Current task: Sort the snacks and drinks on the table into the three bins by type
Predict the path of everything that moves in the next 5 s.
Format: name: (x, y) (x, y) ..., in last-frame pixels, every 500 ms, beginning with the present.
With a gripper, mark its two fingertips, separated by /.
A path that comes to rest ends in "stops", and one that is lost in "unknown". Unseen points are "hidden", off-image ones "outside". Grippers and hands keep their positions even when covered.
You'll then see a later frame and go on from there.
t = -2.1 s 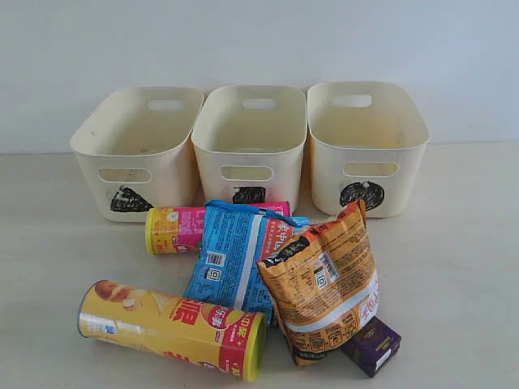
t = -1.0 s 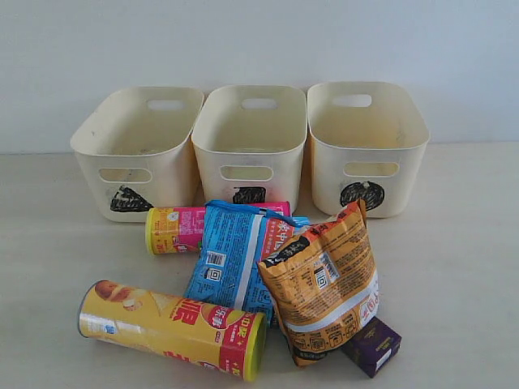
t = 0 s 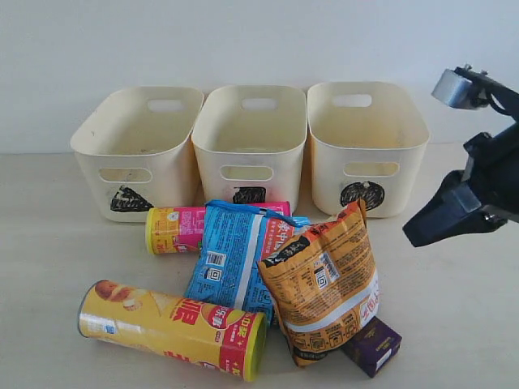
orange snack bag: (324, 285) (324, 285) (324, 285) (324, 285) (325, 287) (327, 290) (329, 292) (343, 249) (351, 211) (354, 176) (357, 141)
robot's right gripper: (407, 239)/(407, 239) (349, 240)/(349, 233) (326, 243)/(321, 237) (313, 264)/(277, 212) (317, 278)/(283, 225) (337, 294)/(311, 261) (339, 290)/(317, 262) (349, 249)/(332, 225) (396, 138)/(392, 109) (354, 37)/(375, 30) (356, 93)/(377, 91)

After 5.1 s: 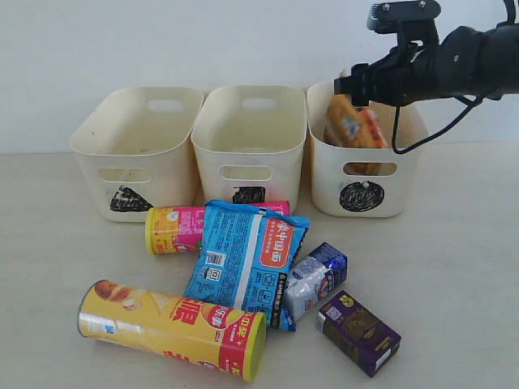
orange snack bag: (358, 135) (364, 137) (370, 140) stops
yellow chip can: (172, 330) (172, 330) (172, 330) (170, 333) (165, 342) (161, 350) (150, 368) (139, 387) hidden hidden hidden
blue snack bag: (246, 263) (246, 263) (246, 263) (244, 264) (240, 266) (236, 267) (232, 268) (229, 269) stops
robot's right gripper: (349, 91)/(386, 88) (345, 85)/(397, 77) (336, 154)/(389, 148) (266, 223)/(316, 224) (254, 245)/(304, 241) (245, 264)/(293, 258) (234, 263)/(280, 258) (225, 260)/(270, 257) stops

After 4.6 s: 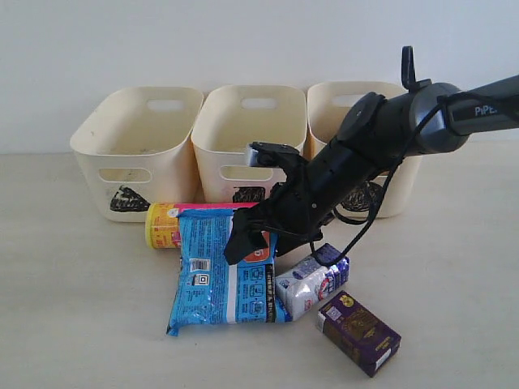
yellow chip can: hidden hidden hidden (146, 381) (162, 355) (149, 376) (146, 387) (114, 320) (99, 142) (119, 58) (144, 66)
robot's right gripper: (226, 260)/(269, 254) (227, 261)/(269, 253) (227, 262)/(269, 252) (230, 259)/(271, 248) (191, 279)/(199, 265) outside/(141, 325) outside/(158, 360) outside/(143, 355) (25, 76)/(85, 59) (90, 40)/(137, 37) (117, 79)/(157, 76)

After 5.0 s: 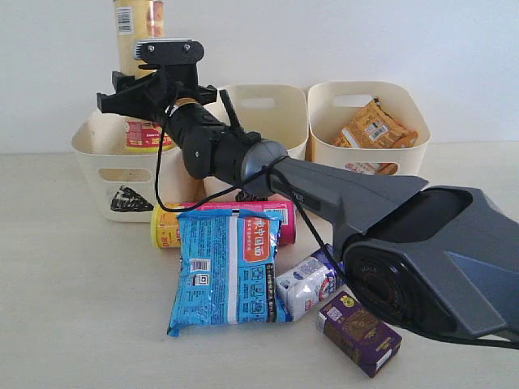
yellow chip can: (144, 66) (140, 127) (123, 139) (150, 141) (165, 142) stops
blue snack bag: (227, 268) (227, 268) (227, 268) (227, 268) (227, 268) (227, 268) (226, 269) (225, 270) (223, 271) (220, 252) (232, 207)
pink chip can: (223, 224) (223, 224) (223, 224) (223, 224) (223, 224) (223, 224) (223, 224) (223, 224) (223, 224) (222, 239) (221, 251)
robot's right gripper: (117, 79)/(157, 76) (110, 90)/(159, 87) (110, 94)/(110, 94) (162, 163)/(162, 163) (220, 253)/(222, 245) (245, 239)/(294, 223) (227, 269)/(276, 257) (218, 278)/(264, 262) (225, 275)/(230, 273) (217, 235)/(221, 233) (219, 236)/(223, 234)

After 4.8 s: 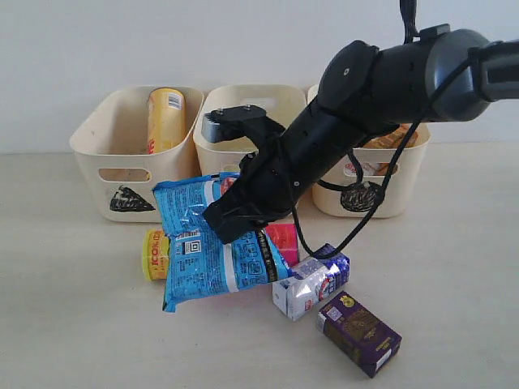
blue snack bag: (217, 238) (253, 161) (289, 84) (365, 39) (373, 73) (349, 133) stops
robot's right gripper: (219, 238)/(223, 236) (219, 237)/(223, 235) (236, 128)/(240, 126) (374, 22)/(379, 22) (375, 78)/(379, 78) (345, 85)/(388, 89) (349, 74)/(357, 73) (304, 131)/(304, 131) (181, 270)/(197, 214) (173, 284)/(182, 231) (203, 291)/(204, 239)

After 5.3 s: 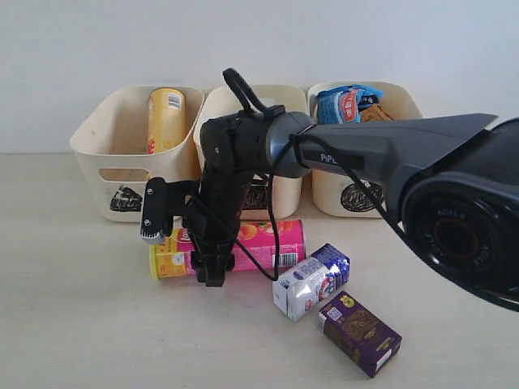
yellow chip can: (165, 142) (165, 142) (165, 142) (165, 142) (165, 142) (165, 142) (165, 142) hidden hidden hidden (146, 143)
pink chip can: (228, 248) (220, 204) (120, 102) (99, 53) (122, 57) (137, 73) (148, 83) (151, 88) (149, 117) (146, 146) (149, 152)
robot's right gripper: (203, 281)/(203, 243) (191, 240)/(194, 199) (65, 132)/(99, 91) (34, 29)/(87, 9) (116, 25)/(159, 24) (117, 44)/(159, 40) (116, 55)/(161, 49) (100, 5)/(150, 2) (100, 16)/(149, 11) (135, 93)/(136, 93) (148, 96)/(148, 96)

